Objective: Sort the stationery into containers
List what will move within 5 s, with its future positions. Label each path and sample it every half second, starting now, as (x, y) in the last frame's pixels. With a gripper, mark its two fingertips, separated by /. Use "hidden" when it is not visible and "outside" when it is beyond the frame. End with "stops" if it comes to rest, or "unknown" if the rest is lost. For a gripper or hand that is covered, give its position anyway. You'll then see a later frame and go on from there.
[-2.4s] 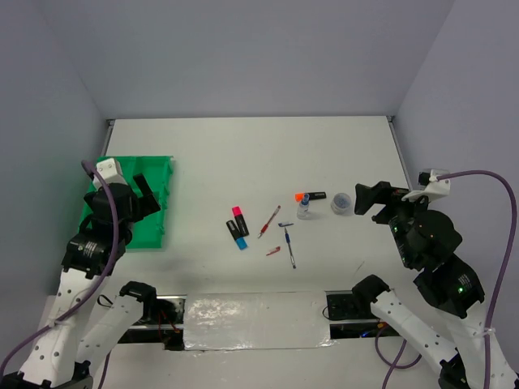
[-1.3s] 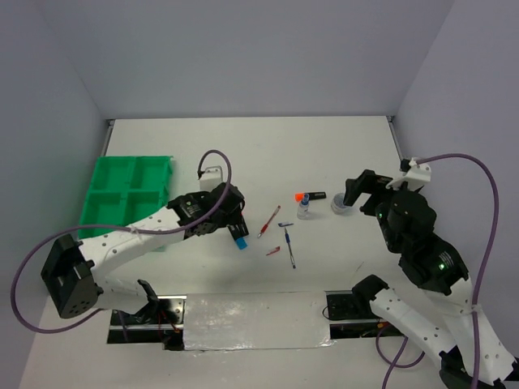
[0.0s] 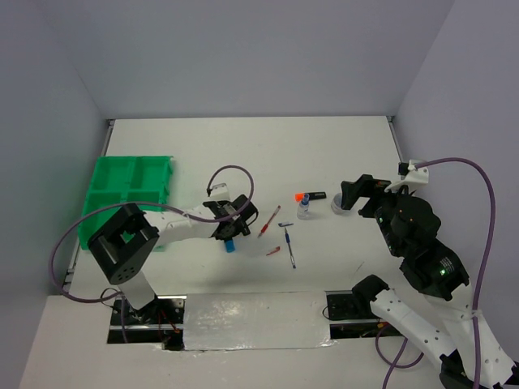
blue-capped highlighter: (228, 237) (199, 202) (142, 153) hidden hidden hidden hidden (115, 181) (115, 181) (115, 181) hidden
pink-capped highlighter: (241, 221) (241, 221) (241, 221) (241, 221) (241, 221) (241, 221) (241, 221) (241, 221) (241, 221) (228, 217) hidden
robot's left gripper: (221, 232)/(229, 230) (197, 204)/(205, 201) (133, 140)/(142, 137) (108, 147)/(117, 145) (101, 160)/(111, 158) (91, 153)/(118, 146) (188, 136)/(215, 127) (225, 211)/(250, 201) (224, 222)/(244, 213) (211, 196)/(220, 194) (119, 131)/(129, 132)
robot's right gripper: (342, 179)/(374, 183) (340, 180)/(371, 183) (329, 175)/(360, 176) (319, 183)/(347, 179) (314, 186)/(340, 180) (315, 185)/(341, 179) (325, 178)/(354, 177) (329, 178)/(360, 178) (329, 179)/(359, 178) (329, 179)/(359, 178) (317, 181)/(346, 178)

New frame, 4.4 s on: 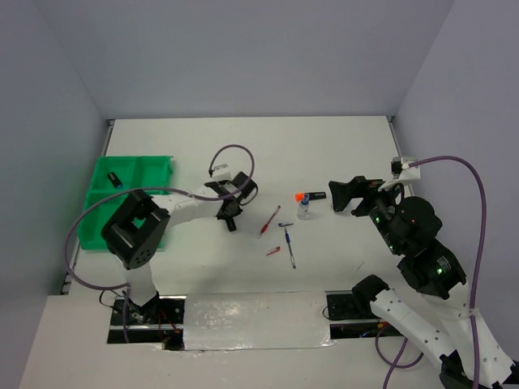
pink-capped highlighter: (228, 217) hidden hidden (124, 174) (124, 174) hidden hidden hidden hidden hidden (124, 174)
orange-capped highlighter: (311, 196) (311, 196) (311, 196) (311, 196) (311, 196) (311, 196) (311, 196) (311, 196) (310, 191) (290, 175) (251, 152)
robot's left gripper: (222, 212)/(230, 209) (134, 123)/(144, 124) (107, 139)/(116, 141) (106, 151)/(121, 152) (84, 143)/(113, 136) (91, 142)/(113, 123) (126, 182)/(152, 167) (129, 181)/(156, 168) (131, 181)/(157, 169) (146, 178)/(171, 171) (214, 170)/(231, 174)
robot's right gripper: (329, 179)/(359, 178) (320, 179)/(349, 177) (313, 185)/(340, 179) (312, 185)/(338, 179) (314, 178)/(342, 175) (326, 137)/(355, 145) (304, 161)/(325, 177) (305, 185)/(320, 200) (310, 195)/(316, 200) (296, 149)/(303, 153) (245, 153)/(254, 154)

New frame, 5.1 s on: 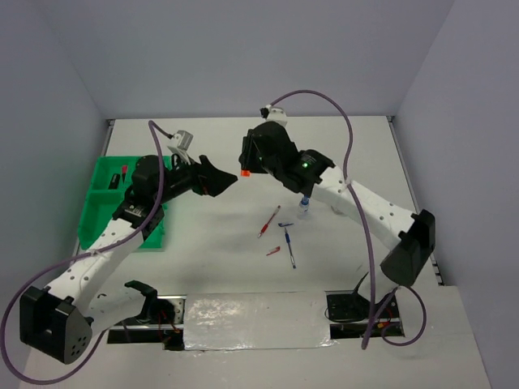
orange-capped highlighter: (247, 156) (248, 160) (245, 161) (235, 159) hidden hidden hidden (118, 182) hidden hidden (118, 182)
robot's left gripper: (219, 171)/(236, 176) (232, 170)/(246, 174) (241, 170)/(247, 172) (243, 171)/(246, 172) (176, 155)/(183, 155) (115, 157)/(122, 157) (112, 170)/(120, 169) (96, 172)/(116, 166) (121, 146)/(140, 139) (145, 185)/(163, 173) (166, 203)/(185, 188)
robot's right gripper: (242, 156)/(251, 157) (245, 163)/(254, 164) (240, 162)/(249, 163) (229, 160)/(248, 163) (260, 160)/(285, 161) (278, 194)/(301, 188) (285, 192)/(308, 187) (285, 192)/(308, 187) (293, 196)/(318, 195) (290, 235)/(311, 232) (291, 230)/(312, 228)

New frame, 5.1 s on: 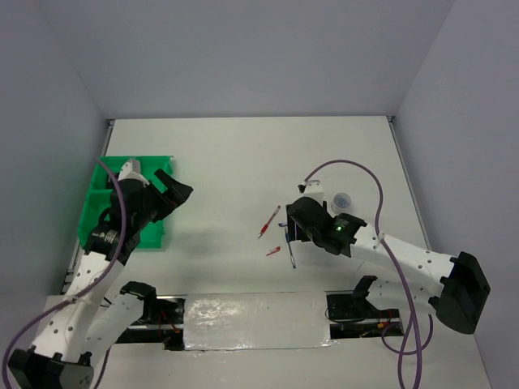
blue pen: (289, 247) (289, 247) (290, 247) (293, 246) (311, 233) (332, 227) (336, 221) (342, 219) stops
robot's left gripper: (171, 203)/(191, 188) (186, 200)/(209, 185) (183, 201)/(206, 185) (181, 202)/(204, 187) (220, 206)/(247, 196) (245, 198)/(273, 192) (268, 227)/(285, 207) (278, 228)/(293, 209) (271, 229)/(285, 212) (272, 230)/(285, 213) (275, 228)/(283, 217)
robot's right gripper: (291, 228)/(311, 226) (287, 235)/(301, 233) (287, 241)/(296, 239) (293, 243)/(293, 243) (306, 232)/(306, 232) (332, 222)/(332, 222) (336, 214)/(336, 214) (342, 213)/(342, 213) stops

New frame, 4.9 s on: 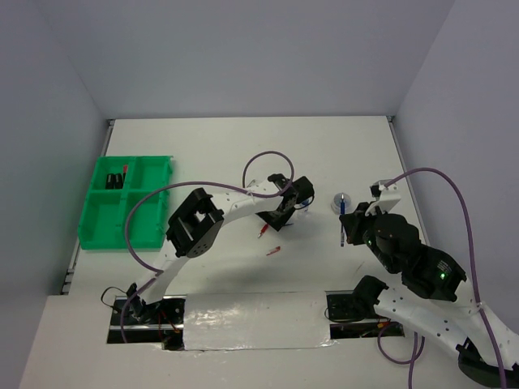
blue pen: (342, 220) (343, 220) (344, 219) (345, 219) (346, 219) (349, 219) (350, 219) (349, 219) (346, 218) (336, 218) (328, 219)
blue pen cap: (285, 224) (286, 225) (287, 227) (288, 227) (288, 227) (287, 228) (287, 228) (285, 228) hidden hidden (225, 232)
robot's left gripper: (275, 228)/(283, 218) (277, 227)/(283, 219) (280, 226)/(283, 221) (275, 226)/(283, 214) (281, 227)/(290, 215) (282, 232)/(291, 221) (282, 232)/(285, 227) (284, 229)/(288, 226) (274, 223)/(278, 221) (251, 210)/(256, 210) (223, 232)/(228, 233)
robot's right gripper: (341, 214)/(341, 214) (342, 214)/(342, 214) (343, 214)/(343, 214) (344, 213)/(344, 213) (344, 213)/(344, 213) (348, 213)/(348, 213) (349, 213)/(349, 213) (349, 213)/(349, 213) (344, 213)/(344, 213) (333, 212)/(333, 212) (326, 213)/(326, 213)

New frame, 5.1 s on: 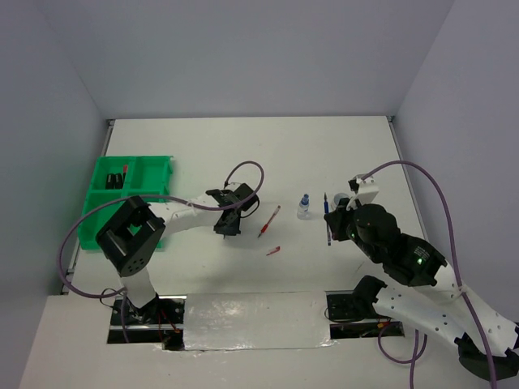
blue pen: (327, 219) (327, 219) (327, 218) (328, 218) (328, 219) (313, 224) (274, 236) (246, 237) (238, 230) (237, 226) (238, 224)
blue pen cap: (225, 232) (227, 231) (227, 231) (227, 231) (228, 230) (226, 234) (228, 210) (228, 194) stops
robot's left gripper: (224, 232)/(228, 233) (220, 230)/(234, 231) (222, 228)/(236, 230) (225, 230)/(235, 231) (226, 232)/(231, 232) (228, 232)/(228, 232) (228, 197)/(229, 197) stops
robot's right gripper: (326, 214)/(326, 214) (326, 213)/(326, 213) (327, 213)/(327, 213) (327, 213)/(327, 213) (327, 213)/(327, 213) (314, 219)/(314, 219) (269, 240)/(269, 240) (244, 233)/(244, 233) (235, 225)/(235, 225) (236, 222)/(236, 222) (236, 219)/(236, 219)

